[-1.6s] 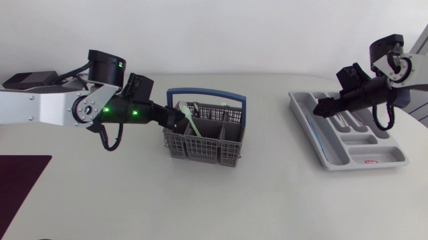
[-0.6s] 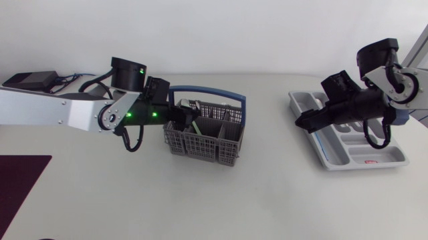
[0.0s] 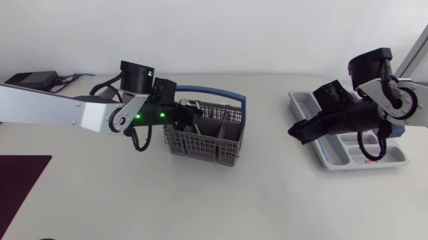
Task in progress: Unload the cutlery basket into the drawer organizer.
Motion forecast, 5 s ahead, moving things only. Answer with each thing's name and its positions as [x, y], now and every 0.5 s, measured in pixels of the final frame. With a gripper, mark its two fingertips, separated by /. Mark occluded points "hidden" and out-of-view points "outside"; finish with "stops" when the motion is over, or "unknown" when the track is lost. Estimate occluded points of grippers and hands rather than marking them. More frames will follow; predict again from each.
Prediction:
light green plastic spoon: [195, 124] [196, 123] [196, 122] [194, 109] [197, 111] [214, 129] [221, 137] [224, 143] [229, 153] [296, 140] [356, 143]
robot's left gripper: [192, 109]/[205, 113] [195, 110]/[201, 111] [201, 111]/[201, 111] [201, 98]/[202, 98] [200, 97]/[200, 98] [221, 113]/[222, 113] [234, 132]/[235, 133] [237, 135]/[237, 136] [221, 105]/[234, 121] [163, 66]/[185, 78] [147, 88]/[167, 104]
robot's right gripper: [287, 134]/[308, 125] [286, 136]/[306, 127] [285, 137]/[305, 128] [284, 137]/[304, 125] [273, 135]/[291, 118] [248, 157]/[261, 132] [227, 161]/[236, 141] [218, 155]/[221, 149] [222, 158]/[222, 158] [289, 146]/[289, 146] [350, 146]/[350, 146]

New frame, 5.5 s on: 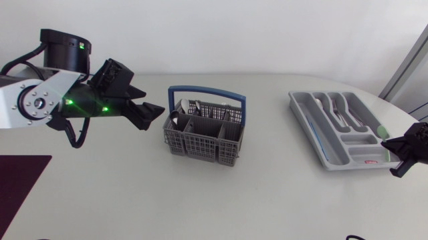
light green plastic spoon: [385, 142] [390, 144] [379, 159] [369, 159] [369, 159] hidden hidden hidden hidden hidden hidden
metal teaspoon: [178, 128] [178, 128] [178, 128] [178, 128] [178, 128] [178, 128] [178, 128] [179, 128] [182, 125] [175, 114] [180, 112]
robot's left gripper: [145, 93]/[165, 111] [147, 94]/[167, 111] [146, 97]/[165, 115] [140, 96]/[160, 114] [152, 98]/[170, 117] [164, 112]/[175, 126] [173, 111]/[182, 121] [177, 110]/[182, 116] [182, 108]/[182, 108] [165, 95]/[165, 95] [169, 89]/[169, 89]
robot's right gripper: [380, 145]/[380, 145] [388, 145]/[388, 145] [375, 160]/[380, 153] [377, 139]/[393, 121] [330, 139]/[347, 121] [290, 150]/[307, 131] [284, 157]/[301, 137] [285, 154]/[302, 134] [285, 156]/[302, 135] [280, 162]/[297, 140] [243, 148]/[264, 126]

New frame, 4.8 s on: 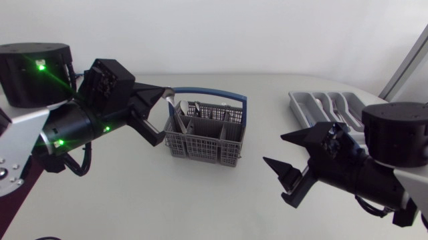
metal teaspoon: [175, 110] [187, 115] [192, 116] [189, 114] [189, 114] [191, 114] [192, 113] [199, 120] [223, 131] [306, 140] [358, 145]
robot's left gripper: [164, 90]/[164, 90] [178, 95]/[178, 95] [182, 95]/[182, 95] [177, 94]/[177, 94] [175, 95]/[175, 95] [178, 95]/[178, 95] [178, 95]/[178, 95] [174, 93]/[182, 96] [139, 56]/[161, 58] [124, 65]/[147, 70] [127, 76]/[149, 82]
robot's right gripper: [263, 161]/[282, 139] [212, 144]/[232, 123] [193, 121]/[210, 107] [187, 116]/[201, 104] [187, 112]/[198, 104] [186, 113]/[196, 105] [188, 115]/[191, 112] [188, 118]/[189, 118] [219, 132]/[219, 132] [305, 139]/[305, 139] [351, 147]/[351, 147]

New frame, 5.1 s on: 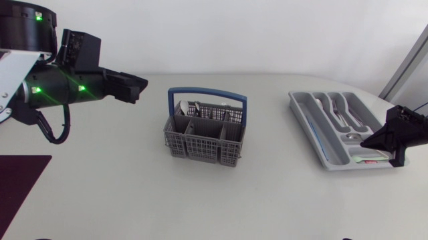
gray cutlery basket with blue handle: [205, 130] [205, 130] [205, 130] [205, 130] [205, 130] [205, 130] [204, 132] [202, 139] [200, 145] [199, 149] [199, 148]
metal teaspoon: [367, 145] [368, 151] [370, 156] stops
metal teaspoon: [200, 116] [200, 116] [200, 116] [200, 116] [200, 116] [200, 116] [202, 119] [208, 126] [213, 133] [217, 137] [216, 138]
shiny silver spoon: [187, 115] [187, 115] [187, 115] [187, 115] [187, 115] [187, 115] [192, 116] [204, 120] [216, 123] [223, 125] [225, 127]
robot's left gripper: [127, 77]/[149, 83] [127, 84]/[149, 92] [125, 86]/[147, 94] [123, 95]/[145, 106] [140, 116]/[158, 131] [160, 132]/[167, 139] [167, 138]/[168, 139] [160, 131]/[161, 131] [166, 122]/[167, 122] [145, 137]/[146, 138] [171, 180]/[171, 181]
robot's right gripper: [359, 147]/[359, 147] [372, 156]/[372, 156] [368, 160]/[368, 155] [372, 132]/[377, 116] [297, 115]/[306, 101] [259, 108]/[261, 106] [241, 111]/[241, 111] [238, 141]/[238, 141] [228, 173]/[228, 173] [245, 120]/[245, 120] [234, 106]/[234, 106]

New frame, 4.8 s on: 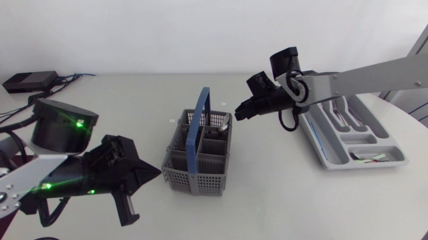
gray cutlery basket with blue handle: [199, 149] [199, 148] [199, 148] [200, 146] [201, 143] [199, 141] [196, 139] stops
metal teaspoon: [217, 137] [216, 141] [215, 146] [215, 149] [215, 151] [212, 151] [209, 150] [207, 149] [207, 149] hidden hidden
shiny silver spoon: [223, 125] [228, 130] [233, 135] [234, 142] [233, 151] [230, 150] [227, 150] stops
robot's left gripper: [160, 174]/[160, 174] [175, 177]/[175, 177] [163, 160]/[163, 161] [155, 151]/[155, 151] [160, 134]/[160, 134] [154, 129]/[154, 129] [142, 126]/[142, 126] [145, 131]/[148, 135] [150, 136]/[153, 141] stops
robot's right gripper: [236, 112]/[236, 112] [232, 111]/[232, 111] [233, 123]/[233, 123] [242, 148]/[242, 148] [241, 146]/[241, 146] [238, 147]/[238, 147] [243, 133]/[243, 133] [225, 140]/[229, 136] [213, 148]/[219, 144] [211, 149]/[217, 146] [208, 146]/[214, 143]

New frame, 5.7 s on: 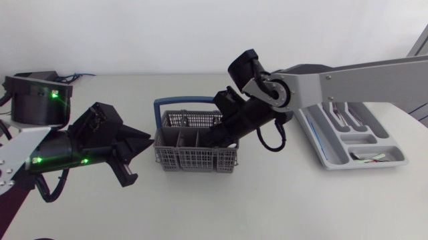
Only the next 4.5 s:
metal teaspoon: hidden hidden hidden [319, 116] [351, 136] [377, 153] [374, 155] stops
robot's left gripper: [150, 137]/[154, 143] [148, 137]/[152, 142] [149, 137]/[153, 143] [168, 142]/[171, 148] [190, 135]/[193, 141] [203, 130]/[207, 136] [207, 132]/[211, 138] [208, 133]/[212, 139] [206, 146]/[209, 153] [204, 154]/[207, 161]
robot's right gripper: [208, 146]/[208, 145] [202, 133]/[202, 133] [254, 94]/[254, 94] [343, 117]/[343, 117] [385, 132]/[385, 132] [386, 145]/[386, 145] [364, 146]/[369, 146] [344, 124]/[354, 117] [279, 146]/[284, 130] [251, 156]/[252, 140]

